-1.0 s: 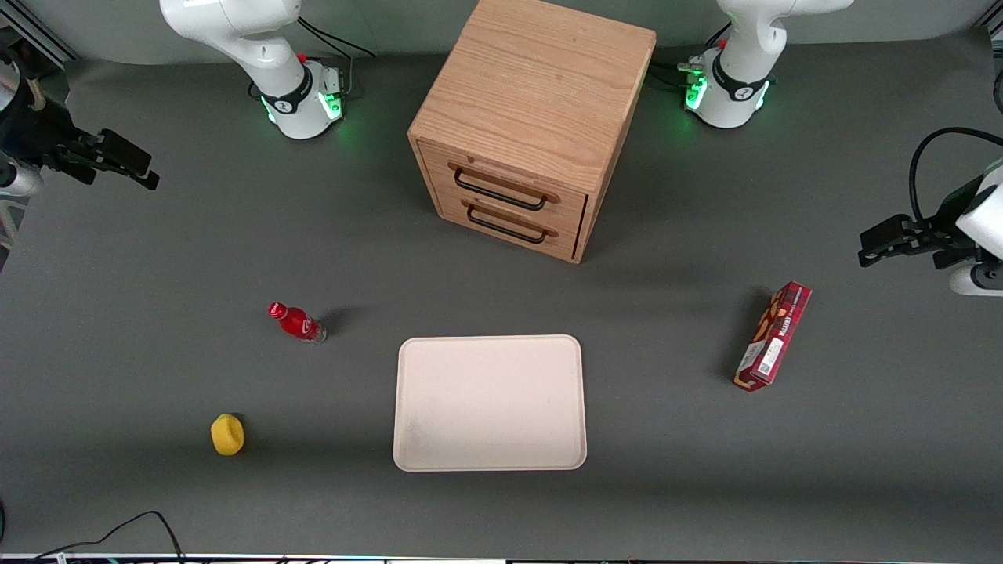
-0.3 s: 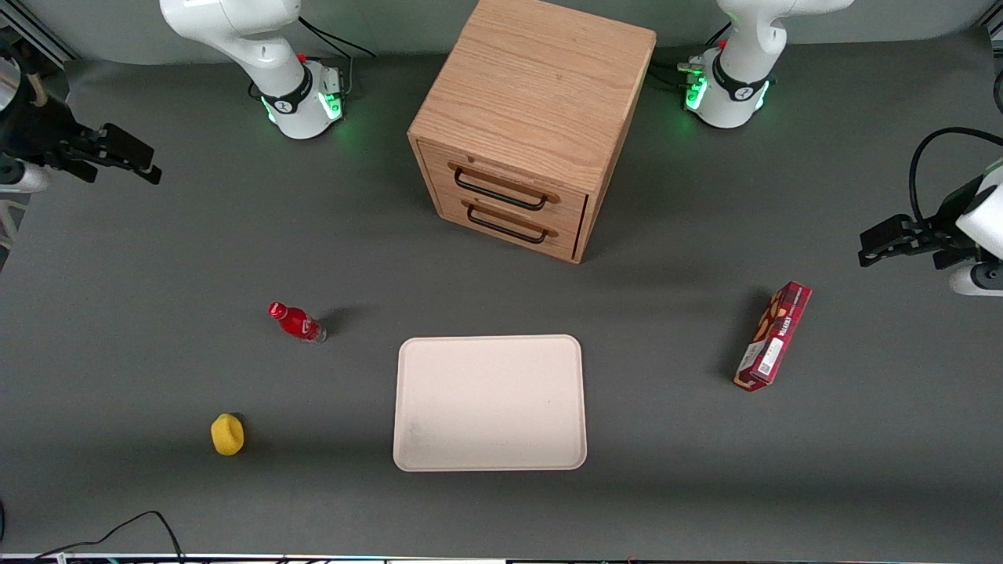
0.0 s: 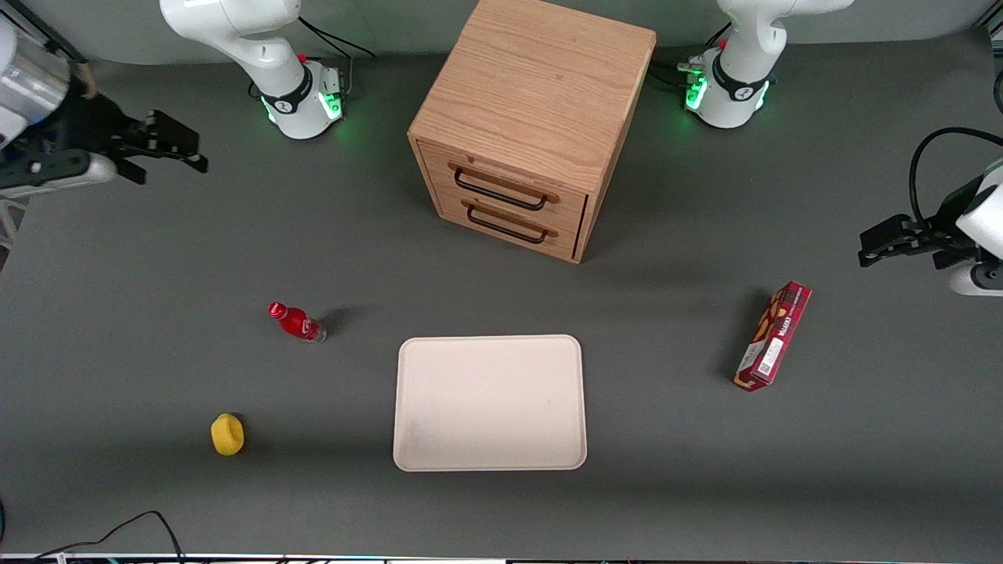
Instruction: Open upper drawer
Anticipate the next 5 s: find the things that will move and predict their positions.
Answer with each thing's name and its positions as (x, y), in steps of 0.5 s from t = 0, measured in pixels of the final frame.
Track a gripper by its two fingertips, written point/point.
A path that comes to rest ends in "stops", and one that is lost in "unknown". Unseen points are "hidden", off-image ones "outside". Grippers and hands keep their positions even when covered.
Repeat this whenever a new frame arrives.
wooden upper drawer with black handle: (525, 125) (525, 125) (525, 125) (525, 125) (525, 125) (525, 125) (525, 125) (517, 144) (502, 179) (493, 200) (486, 217)
gripper: (150, 179)/(207, 168) (306, 157)/(353, 124) (405, 182)/(442, 140) (457, 215)/(486, 174) (472, 222)/(500, 183) (476, 227)/(503, 188) (478, 230)/(505, 192) (474, 247)/(500, 209) (456, 286)/(483, 248) (442, 305)/(470, 267) (430, 326)/(459, 289)

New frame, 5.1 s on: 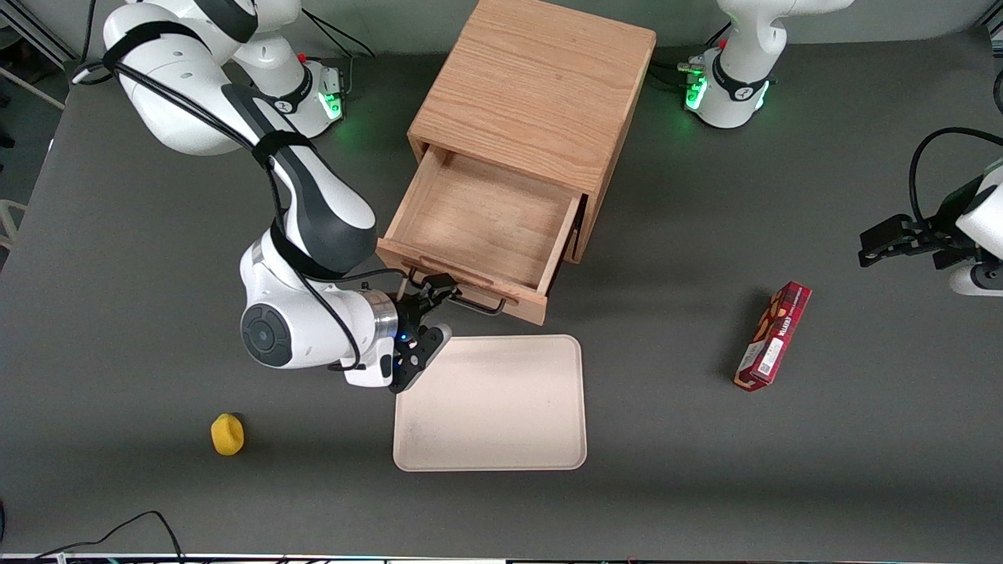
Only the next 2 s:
wooden upper drawer with black handle: (484, 221) (480, 231) (475, 241) stops
gripper: (429, 330)/(458, 294) (412, 353)/(441, 315) (376, 343)/(411, 299) (252, 255)/(311, 232) (141, 189)/(205, 188)

